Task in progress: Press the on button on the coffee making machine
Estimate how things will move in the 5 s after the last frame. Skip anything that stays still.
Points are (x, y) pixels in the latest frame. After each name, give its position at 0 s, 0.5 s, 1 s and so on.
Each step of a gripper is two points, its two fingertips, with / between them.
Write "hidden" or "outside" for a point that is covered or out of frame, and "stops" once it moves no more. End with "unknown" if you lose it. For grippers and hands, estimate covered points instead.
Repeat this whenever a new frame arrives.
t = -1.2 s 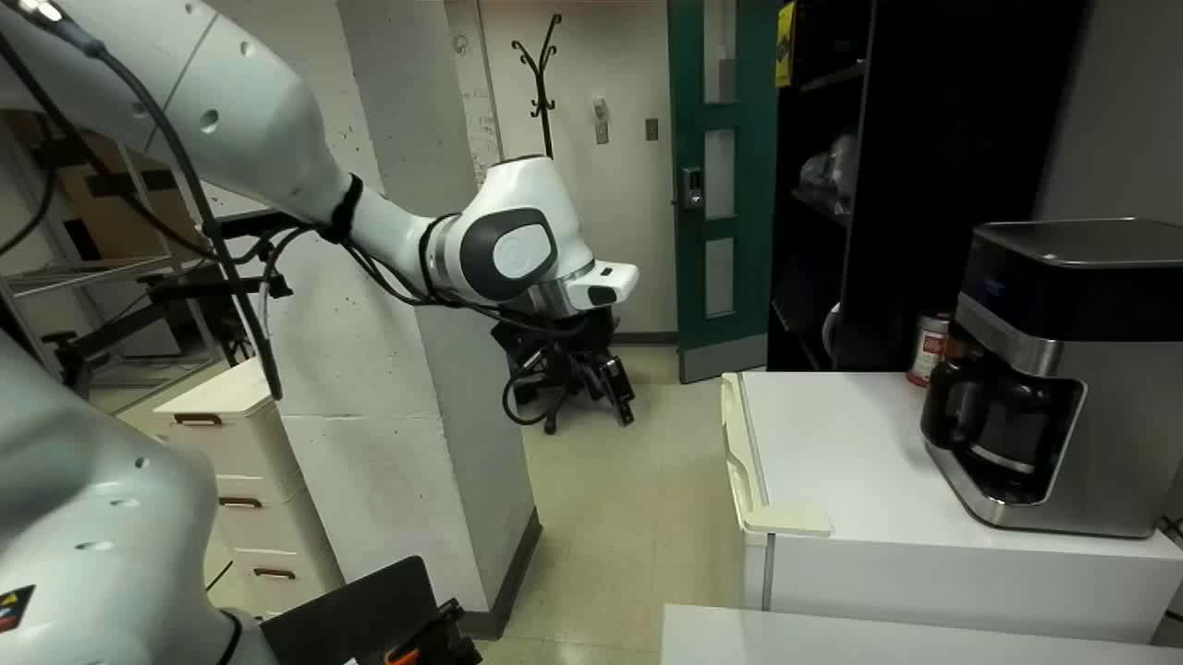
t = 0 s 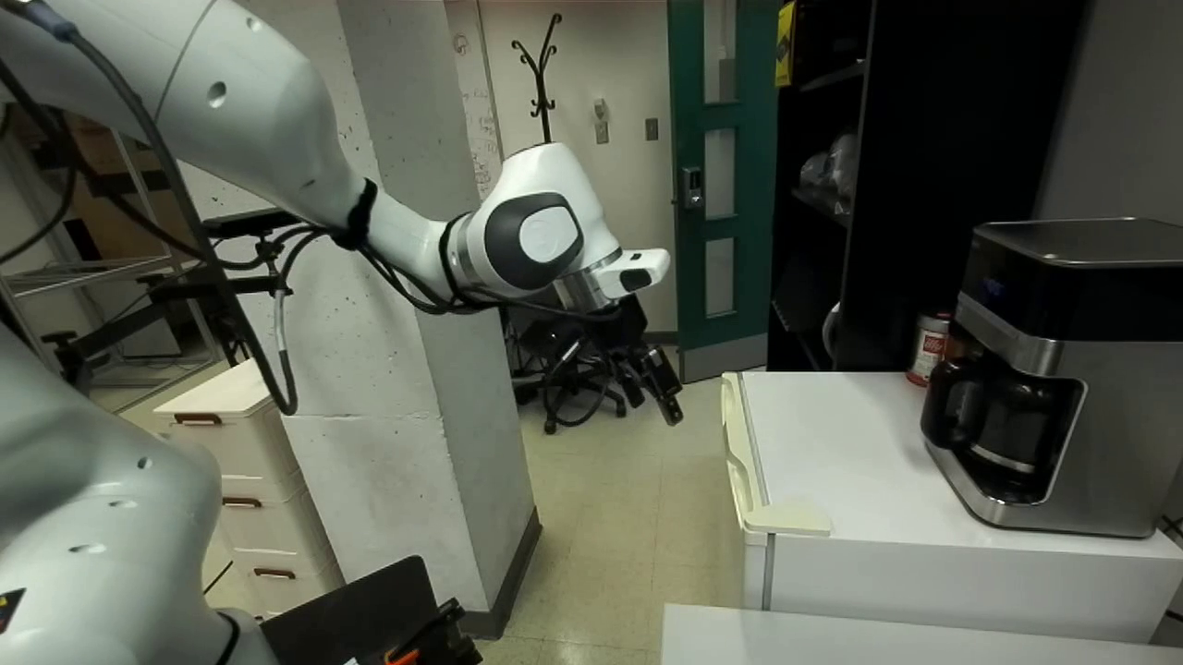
gripper: (679, 421)/(644, 405) (756, 386)/(708, 391) (820, 340)/(766, 367) (857, 296)/(806, 336) (889, 288)/(842, 331) (918, 287)/(886, 318) (923, 302)/(917, 307) (935, 303)/(935, 303) (949, 308)/(948, 309) (960, 311)/(960, 312) (960, 309)/(959, 309)

